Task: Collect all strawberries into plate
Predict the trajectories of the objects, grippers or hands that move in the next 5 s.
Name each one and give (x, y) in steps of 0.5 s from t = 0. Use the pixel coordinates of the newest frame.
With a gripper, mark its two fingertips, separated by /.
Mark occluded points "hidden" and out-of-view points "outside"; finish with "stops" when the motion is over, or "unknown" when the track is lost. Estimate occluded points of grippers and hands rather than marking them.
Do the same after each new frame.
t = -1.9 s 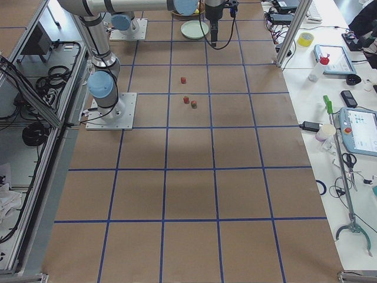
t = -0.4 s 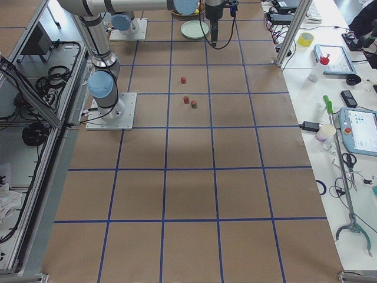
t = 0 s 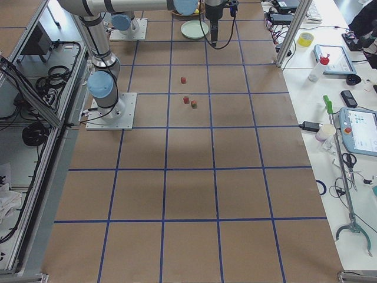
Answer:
red strawberry: (183, 80) (183, 80) (183, 80) (183, 80) (183, 80) (183, 80) (184, 78) (187, 69) hidden hidden hidden
robot's right gripper: (214, 34)/(214, 46) (213, 35)/(214, 47) (208, 54)/(209, 65) (191, 71)/(191, 82) (184, 73)/(183, 83) (182, 75)/(182, 84) (183, 78)/(182, 82) (187, 71)/(186, 75) (189, 54)/(189, 59) (193, 49)/(193, 54) (192, 49)/(193, 56)

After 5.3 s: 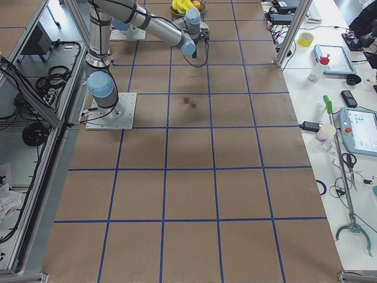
robot's left gripper: outside outside outside/(200, 2) (199, 18)/(202, 24) (190, 35)/(195, 41) (187, 40)/(192, 47) (186, 44)/(191, 50) (187, 47)/(190, 50) (195, 41)/(197, 43) (201, 21)/(203, 23) (196, 18)/(197, 20)
robot's right gripper: (192, 47)/(193, 57) (195, 54)/(196, 65) (192, 73)/(190, 82) (189, 87)/(185, 96) (189, 91)/(183, 100) (188, 94)/(183, 102) (187, 95)/(183, 102) (186, 98)/(184, 101) (189, 91)/(187, 94) (191, 66)/(190, 70) (192, 48)/(191, 53)

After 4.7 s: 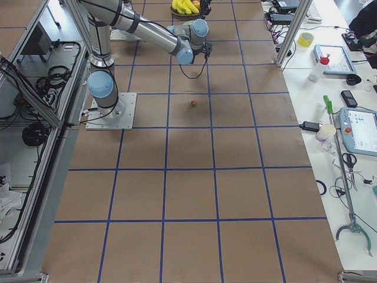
red strawberry: (194, 104) (194, 104) (194, 104) (194, 104) (194, 104) (194, 104) (194, 104) (194, 104) (195, 102) (201, 83) (213, 77)
robot's left gripper: (200, 18)/(202, 20) (194, 20)/(195, 22) (193, 24)/(194, 26) (194, 21)/(197, 26) (199, 21)/(203, 26) (198, 35)/(203, 39) (194, 44)/(193, 48) (194, 47)/(190, 52) (192, 50)/(188, 55) stops
robot's right gripper: (191, 58)/(190, 63) (191, 47)/(190, 51) (191, 48)/(190, 54) (194, 45)/(192, 56) (201, 64)/(200, 74) (195, 89)/(195, 101) (193, 98)/(192, 110) (192, 101)/(191, 109) (193, 101)/(192, 105) (198, 81)/(197, 85) (198, 74)/(198, 74)

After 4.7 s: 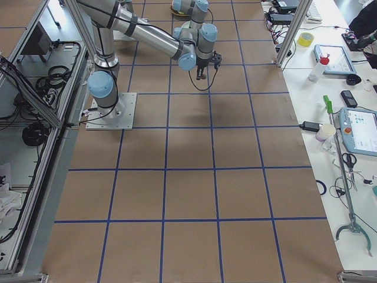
red strawberry: (203, 77) (217, 77) (231, 78) (233, 77) (234, 77) (234, 76) (234, 76) (234, 76) (233, 71) (228, 66) (211, 61)
robot's left gripper: (188, 54)/(186, 56) (193, 48)/(191, 50) (203, 28)/(203, 29) (203, 19)/(203, 20) (197, 24)/(197, 26) (197, 19)/(199, 23) (196, 8)/(200, 14) (192, 2)/(198, 7) stops
robot's right gripper: (199, 76)/(198, 80) (198, 74)/(198, 74) (198, 74)/(198, 74) (199, 73)/(199, 73) (220, 66)/(219, 71) (234, 61)/(236, 73) (235, 68)/(238, 78) (234, 72)/(237, 81) (233, 71)/(234, 76) (227, 59)/(228, 64) (199, 48)/(200, 51)

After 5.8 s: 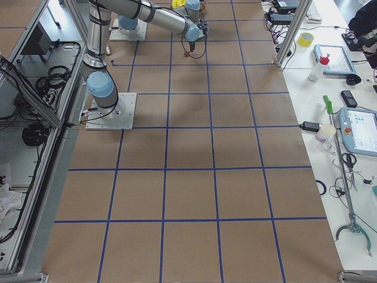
red strawberry: (187, 54) (187, 54) (187, 54) (187, 54) (187, 54) (187, 54) (187, 54) (191, 45) (195, 36) (197, 29) (197, 29)
robot's left gripper: (189, 3)/(196, 8) (195, 6)/(202, 11) (199, 20)/(204, 26) (194, 37)/(198, 44) (188, 45)/(192, 52) (184, 49)/(187, 56) (184, 53)/(186, 56) (191, 48)/(192, 50) (201, 25)/(202, 28) (194, 21)/(195, 23) (193, 27)/(194, 29)
robot's right gripper: (190, 44)/(191, 52) (196, 34)/(197, 45) (197, 38)/(198, 47) (201, 34)/(202, 45) (203, 29)/(204, 40) (204, 29)/(205, 40) (203, 30)/(205, 41) (203, 31)/(204, 42) (203, 30)/(204, 42) (203, 28)/(204, 40) (203, 27)/(205, 38)

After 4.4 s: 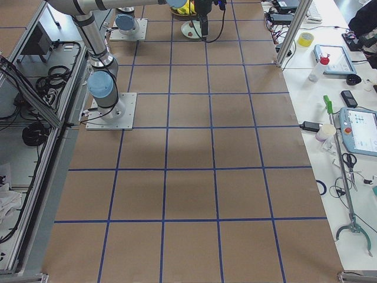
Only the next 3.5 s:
robot's left gripper: (196, 19)/(197, 22) (193, 27)/(194, 29) (195, 20)/(197, 25) outside/(204, 6) outside outside outside outside

